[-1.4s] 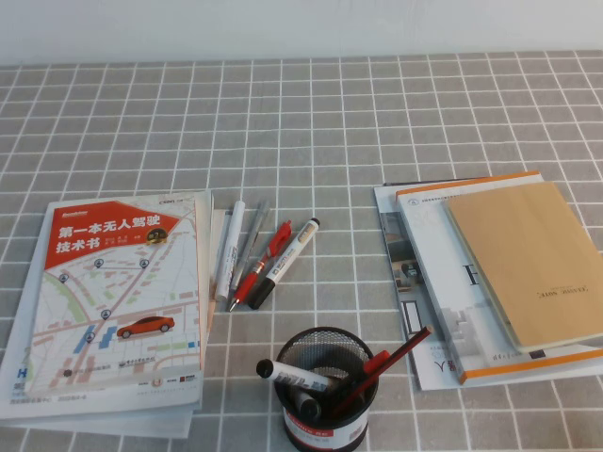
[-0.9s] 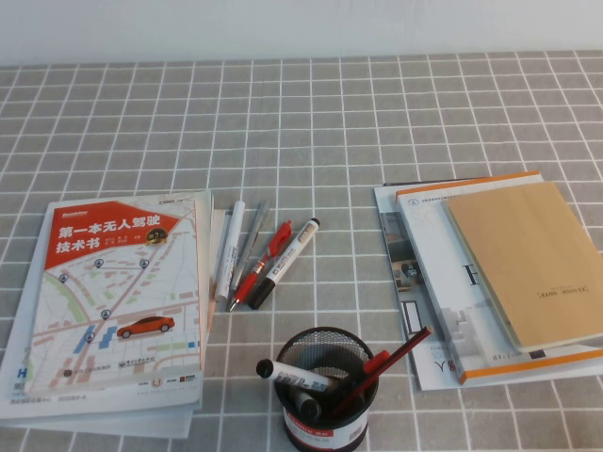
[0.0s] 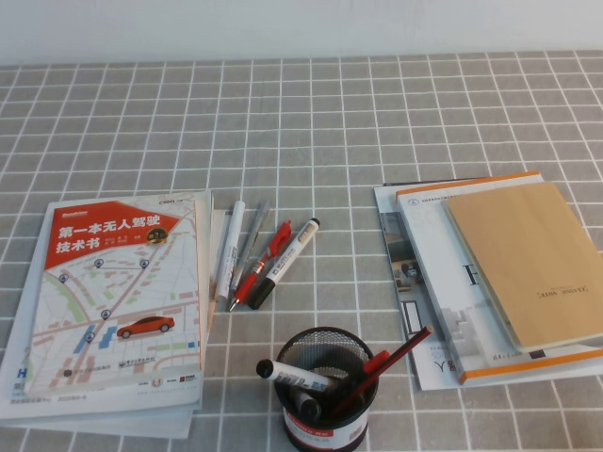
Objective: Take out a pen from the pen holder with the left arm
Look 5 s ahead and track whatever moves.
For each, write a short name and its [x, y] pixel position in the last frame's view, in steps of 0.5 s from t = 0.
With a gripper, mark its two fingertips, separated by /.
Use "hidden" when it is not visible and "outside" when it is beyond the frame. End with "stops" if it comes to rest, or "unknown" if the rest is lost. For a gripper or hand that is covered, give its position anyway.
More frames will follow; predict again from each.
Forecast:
white marker with black cap: [305, 379] [305, 379] [305, 379] [305, 379] [305, 379] [305, 379] [299, 350] [292, 313] [285, 276] [291, 241] [299, 206]
black robot gripper: outside outside [177, 305]/[204, 334] [198, 311]/[223, 343] [232, 322]/[253, 358] [266, 332]/[284, 373] [265, 310]/[282, 346] [256, 280]/[272, 310] [247, 250]/[262, 273] [254, 214]/[269, 234] [265, 178]/[281, 194]

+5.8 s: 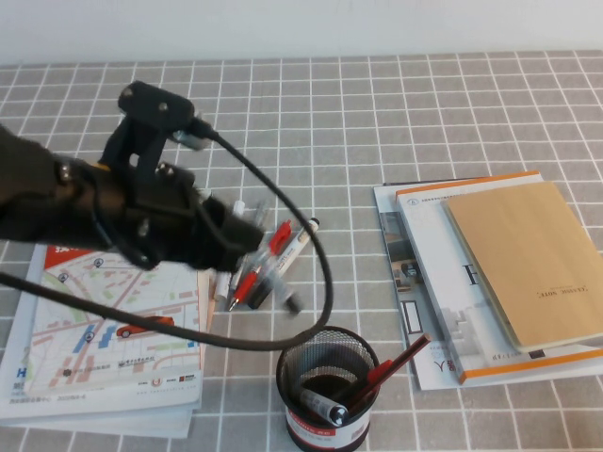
white marker with black cap: [273, 278] [198, 285] [232, 279] [267, 274] [292, 272] [298, 275] [300, 274] stops
black robot gripper: [261, 233]/[253, 248] [211, 239]/[193, 250] [250, 231]/[245, 242] [290, 223]/[298, 235] [317, 224]/[331, 234] [325, 233]/[339, 243] [326, 219]/[344, 230] [324, 189]/[348, 203] [313, 181]/[336, 198] [289, 203]/[300, 227] [266, 226]/[264, 257]

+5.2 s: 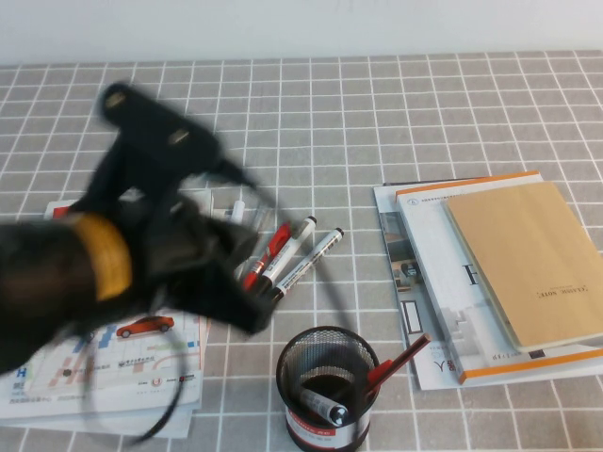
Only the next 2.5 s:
black robot gripper: [256, 235]/[250, 268] [175, 320]/[155, 348] [121, 299]/[94, 339] outside outside outside

